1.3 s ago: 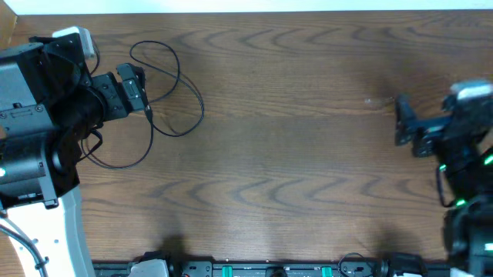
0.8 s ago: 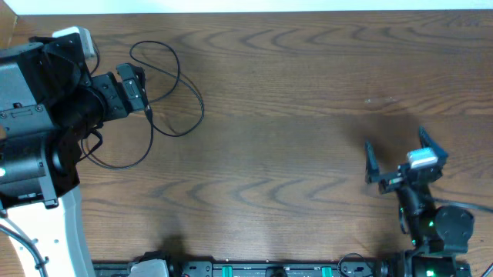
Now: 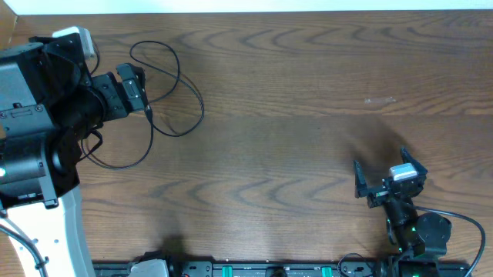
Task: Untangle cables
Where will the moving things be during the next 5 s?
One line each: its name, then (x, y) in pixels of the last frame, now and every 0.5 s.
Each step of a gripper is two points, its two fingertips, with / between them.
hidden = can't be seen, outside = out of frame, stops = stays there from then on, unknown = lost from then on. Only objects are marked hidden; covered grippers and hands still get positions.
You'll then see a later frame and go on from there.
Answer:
robot's left gripper: (94, 81)/(143, 72) (94, 81)/(143, 72) (94, 81)/(143, 72) (94, 81)/(143, 72) (94, 81)/(143, 72) (81, 87)/(135, 78) (96, 117)/(146, 110) (125, 133)/(172, 136) (143, 148)/(186, 154) (146, 155)/(187, 160) (145, 154)/(186, 159)

